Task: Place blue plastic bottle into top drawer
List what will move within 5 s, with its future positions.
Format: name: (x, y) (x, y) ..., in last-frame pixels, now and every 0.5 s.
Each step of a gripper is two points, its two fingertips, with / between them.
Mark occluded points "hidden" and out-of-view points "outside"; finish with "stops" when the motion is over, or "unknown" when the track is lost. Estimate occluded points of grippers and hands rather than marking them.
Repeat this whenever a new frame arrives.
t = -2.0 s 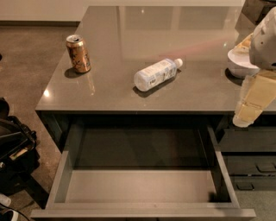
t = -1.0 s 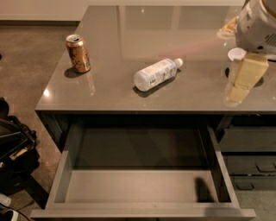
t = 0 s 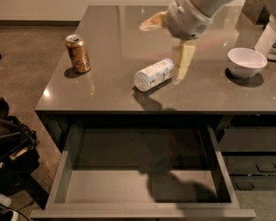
robot gripper: (140, 28)/(176, 82) (141, 27)/(176, 80) (143, 25)/(177, 78) (143, 26)/(178, 77) (139, 35)/(171, 83) (136, 43)/(165, 89) (135, 44)/(164, 89) (134, 48)/(163, 91) (136, 55)/(156, 87) (137, 63)/(149, 82) (137, 64)/(147, 81)

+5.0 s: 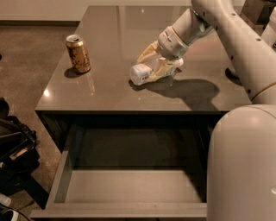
clear plastic bottle with blue-white label: (155, 70) (159, 67) (162, 65) (165, 69) (169, 86) (169, 121) (169, 129) (165, 142) (158, 158) (157, 163) (157, 167)
robot gripper: (137, 64)/(147, 81) (140, 58)/(149, 78) (142, 53)/(151, 75) (145, 53)/(152, 79) (151, 66)/(151, 96) (151, 102)/(151, 129) (151, 110)/(151, 137) (150, 124)/(148, 148) (147, 140)/(143, 163) (147, 145)/(143, 167) (147, 150)/(142, 171)

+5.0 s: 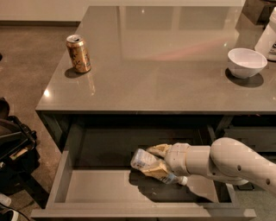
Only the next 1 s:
robot gripper: (147, 150)/(142, 171) (153, 142)/(142, 179) (159, 133)/(142, 186)

